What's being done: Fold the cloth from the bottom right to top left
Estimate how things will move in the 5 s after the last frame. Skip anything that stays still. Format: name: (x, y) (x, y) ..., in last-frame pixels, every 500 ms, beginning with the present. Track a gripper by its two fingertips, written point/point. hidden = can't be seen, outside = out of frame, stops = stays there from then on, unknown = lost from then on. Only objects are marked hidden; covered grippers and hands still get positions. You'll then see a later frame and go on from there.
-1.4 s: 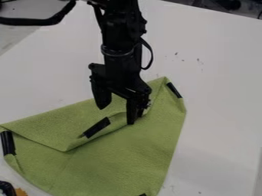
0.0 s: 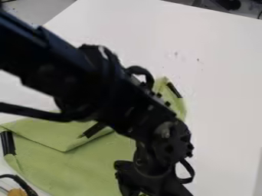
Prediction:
green cloth: (106, 144) (106, 144) (106, 144) (106, 144) (106, 144) (106, 144) (100, 139) (94, 132) (95, 125) (96, 121) (96, 120)
black robot gripper: outside outside outside (124, 194)/(159, 194) (130, 194)/(153, 194) (138, 194)/(146, 194) (135, 174)/(140, 176) (119, 139)/(124, 141) (111, 113)/(115, 115) (102, 91)/(109, 95) (93, 72)/(112, 84)

